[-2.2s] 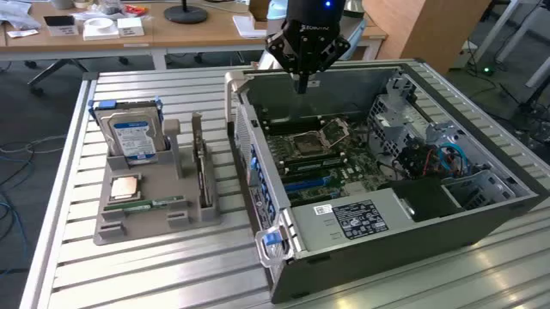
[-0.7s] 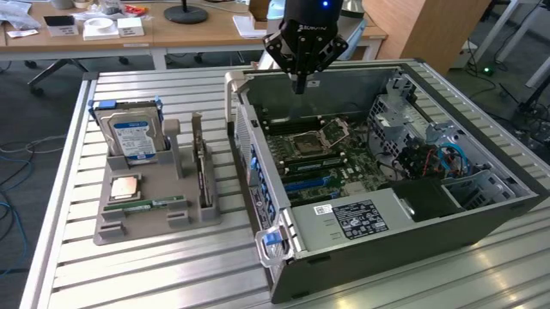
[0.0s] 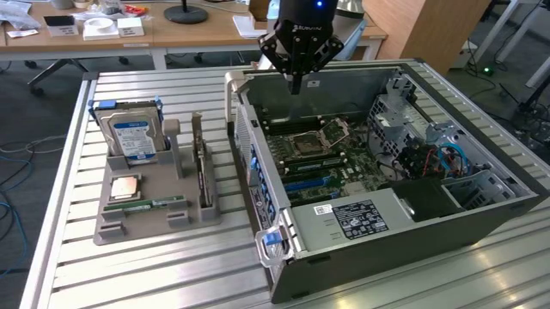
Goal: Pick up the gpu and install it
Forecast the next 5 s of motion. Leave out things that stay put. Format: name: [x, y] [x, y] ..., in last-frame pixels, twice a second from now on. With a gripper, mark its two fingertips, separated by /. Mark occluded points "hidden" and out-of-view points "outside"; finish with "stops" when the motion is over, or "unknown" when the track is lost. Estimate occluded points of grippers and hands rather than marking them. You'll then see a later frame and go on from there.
gripper: [293, 90]/[293, 90] [289, 90]/[289, 90] [284, 91]/[284, 91] [280, 91]/[280, 91] [276, 92]/[275, 92] [271, 92]/[271, 92] [270, 92]/[269, 92] stops

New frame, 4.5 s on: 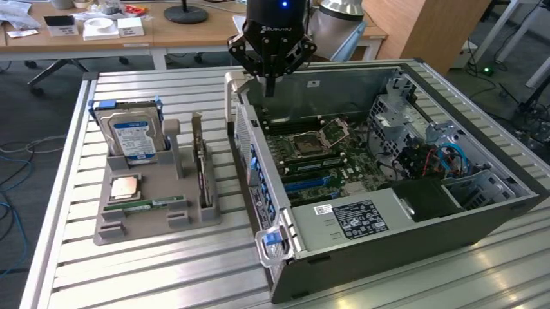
gripper: [268, 93]/[267, 93] [266, 93]/[266, 93] [265, 93]/[264, 93] [263, 93]/[263, 93] [262, 93]/[261, 93] [260, 93]/[260, 93] [258, 93]/[257, 93] [253, 94]/[253, 94] [249, 94]/[248, 94] [245, 95]/[244, 95] [239, 95]/[239, 95]

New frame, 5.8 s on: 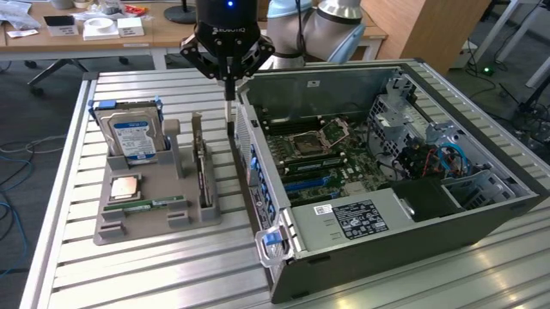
gripper: [230, 96]/[229, 96] [223, 97]/[222, 97] [220, 97]/[219, 97] [220, 97]/[219, 97] [220, 97]/[219, 97] [219, 97]/[219, 97] [215, 98]/[214, 98] [210, 99]/[210, 99] [205, 99]/[205, 99] stops

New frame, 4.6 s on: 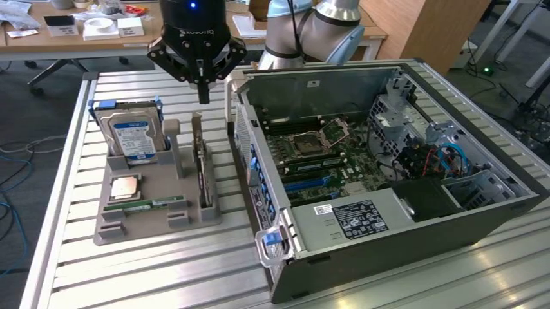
gripper: [204, 99]/[204, 100] [204, 100]/[203, 100] [202, 100]/[201, 100] [201, 100]/[200, 100] [200, 100]/[200, 100] [201, 102]/[200, 102] [201, 104]/[201, 104] [202, 106]/[201, 106] [202, 110]/[202, 110] [202, 113]/[202, 113] [201, 115]/[201, 115]

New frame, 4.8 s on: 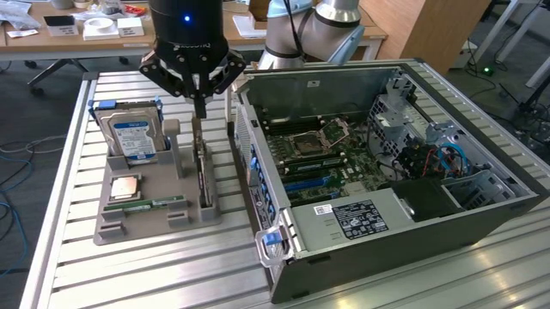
gripper: [202, 114]/[201, 114] [199, 115]/[198, 115] [195, 116]/[195, 116] [192, 116]/[192, 116] [189, 116]/[188, 116] [189, 116]/[188, 116] [189, 116]/[188, 116] [189, 116]/[188, 116] [195, 116]/[182, 117] [200, 115]/[177, 117] [200, 115]/[177, 117]

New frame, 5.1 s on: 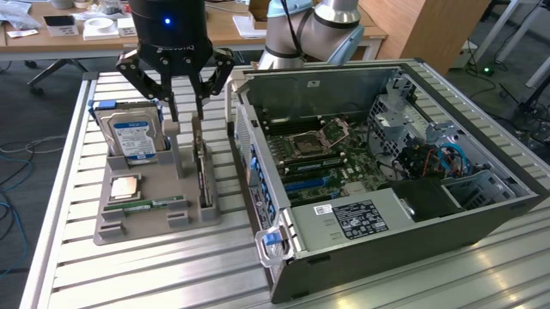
gripper: [200, 115]/[177, 117] [200, 119]/[178, 121] [200, 123]/[178, 124] [200, 123]/[178, 124] [201, 123]/[178, 125] [201, 126]/[179, 128] [201, 131]/[180, 132] [202, 134]/[181, 136] stops

